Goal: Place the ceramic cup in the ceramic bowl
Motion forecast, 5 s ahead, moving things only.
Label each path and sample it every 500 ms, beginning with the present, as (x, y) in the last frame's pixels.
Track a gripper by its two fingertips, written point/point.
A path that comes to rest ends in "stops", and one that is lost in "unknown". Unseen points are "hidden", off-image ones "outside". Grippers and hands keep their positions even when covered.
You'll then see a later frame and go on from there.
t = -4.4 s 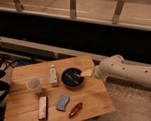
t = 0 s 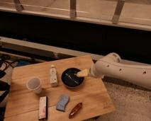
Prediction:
translucent white cup: (35, 85) (35, 85) (35, 85) (35, 85) (35, 85) (35, 85) (36, 85) (37, 84) (38, 84) (39, 84) (41, 83)
robot's right gripper: (80, 75)/(100, 76) (76, 74)/(95, 73) (60, 71)/(79, 68) (48, 71)/(68, 67) (47, 72)/(68, 67) (47, 73)/(67, 68) (42, 75)/(62, 68) (35, 78)/(54, 71) (32, 84)/(51, 76) (32, 85)/(51, 76) (33, 83)/(51, 76)

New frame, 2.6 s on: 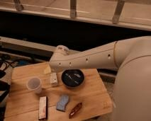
translucent white cup: (35, 85) (36, 85) (37, 84) (38, 84) (40, 84) (41, 83) (42, 83) (43, 83) (44, 82) (45, 82) (47, 82)
small white bottle: (54, 76) (53, 76) (53, 76) (52, 76) (52, 76) (52, 76) (51, 76) (51, 76) stops
robot's right gripper: (47, 73)/(67, 68) (41, 75)/(60, 68) (34, 79)/(53, 72) (32, 84)/(51, 76) (32, 85)/(51, 77) (34, 83)/(52, 76) (37, 84)/(51, 78) (42, 83)/(47, 80) (45, 81)/(49, 79) (49, 79)/(53, 77) (51, 78)/(55, 76)

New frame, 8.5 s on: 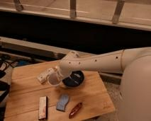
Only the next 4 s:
translucent white cup: (55, 79) (57, 79) (59, 79) (62, 78) (64, 78) (67, 77) (69, 77) (69, 77) (70, 78)
robot's right gripper: (58, 80)/(62, 78) (57, 76)/(61, 74) (62, 71)/(66, 70) (73, 72)/(77, 71) (72, 75)/(76, 74) (73, 76)/(77, 75) (73, 77)/(77, 76) (71, 78)/(78, 76) (70, 77)/(79, 75)

